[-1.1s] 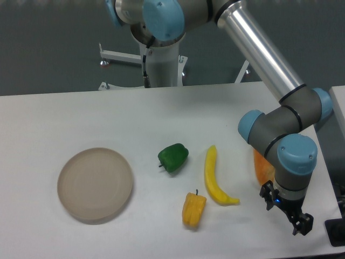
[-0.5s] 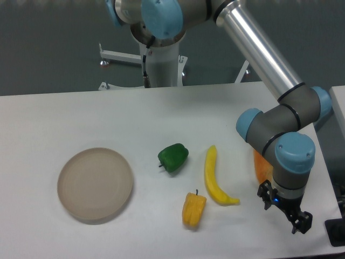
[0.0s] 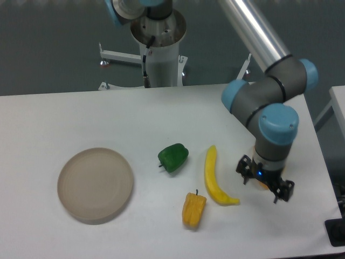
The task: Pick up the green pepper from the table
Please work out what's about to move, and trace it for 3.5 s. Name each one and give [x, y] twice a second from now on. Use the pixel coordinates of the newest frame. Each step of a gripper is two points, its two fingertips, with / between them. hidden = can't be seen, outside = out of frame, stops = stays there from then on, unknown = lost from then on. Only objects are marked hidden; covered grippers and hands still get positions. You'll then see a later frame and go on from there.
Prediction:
green bell pepper: [174, 158] [174, 158] [174, 158] [174, 158] [174, 158] [174, 158] [173, 158] [204, 156]
gripper: [277, 200]/[249, 183] [252, 172]/[223, 160] [223, 161]/[196, 148] [193, 159]/[170, 144] [189, 159]/[167, 142] [185, 161]/[164, 144] [179, 158]/[173, 153] [202, 158]/[197, 154]

